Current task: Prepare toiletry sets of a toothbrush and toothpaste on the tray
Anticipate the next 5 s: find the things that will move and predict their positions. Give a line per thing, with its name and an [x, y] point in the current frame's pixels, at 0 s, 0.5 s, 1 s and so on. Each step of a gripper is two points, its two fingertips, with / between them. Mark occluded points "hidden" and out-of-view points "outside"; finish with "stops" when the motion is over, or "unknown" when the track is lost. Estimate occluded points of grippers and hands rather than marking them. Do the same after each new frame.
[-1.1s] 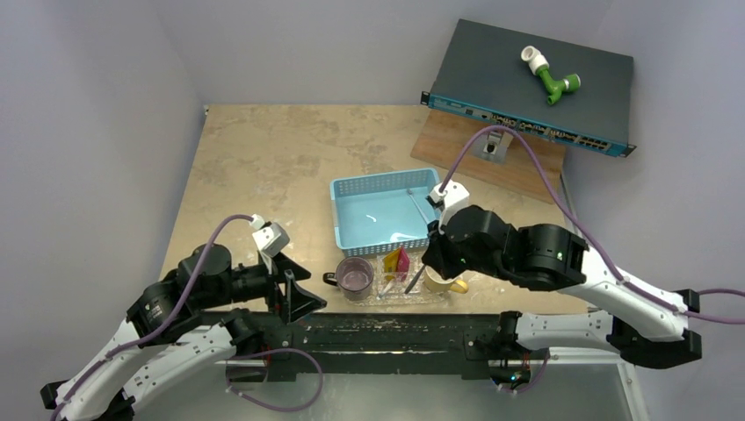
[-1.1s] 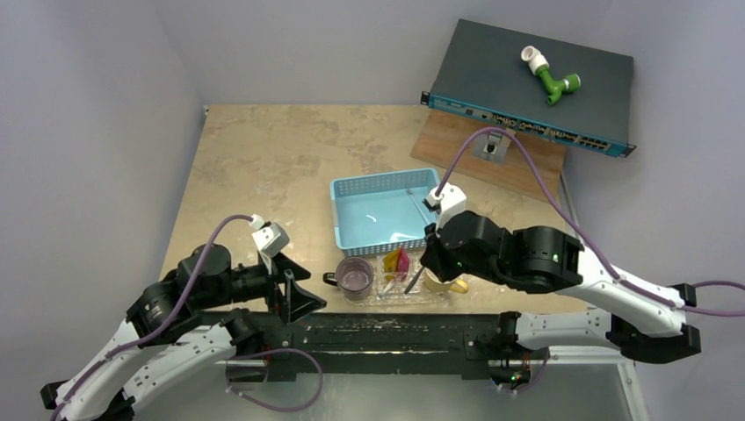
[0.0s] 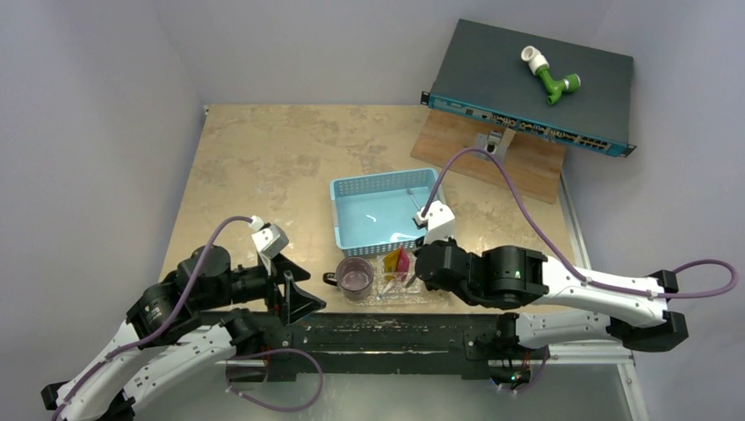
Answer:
robot's right gripper: [420, 261]/[421, 261] [418, 265]/[418, 264] [414, 265]/[414, 265] [413, 266]/[414, 266] [410, 271]/[412, 270] [411, 277]/[413, 276] [413, 282]/[415, 282] [416, 284]/[418, 283] [411, 287]/[417, 284] [407, 289]/[419, 284] [402, 266]/[418, 260]

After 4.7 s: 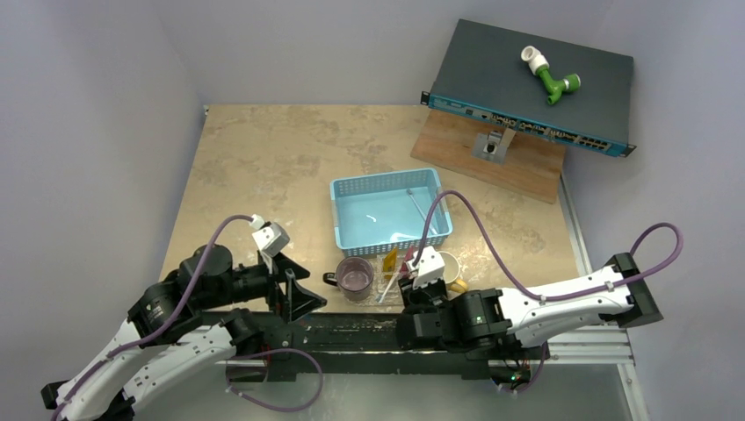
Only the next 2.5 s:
robot's left gripper: [310, 274]/[326, 299] [298, 262]/[322, 285] [282, 231]/[315, 250] [262, 201]/[301, 209] [255, 205]/[293, 213] [240, 226]/[277, 237]
robot's right gripper: [404, 288]/[419, 282] [402, 251]/[419, 245] [424, 190]/[447, 187] [467, 152]/[488, 155] [478, 170]/[498, 170] [476, 184]/[508, 182]

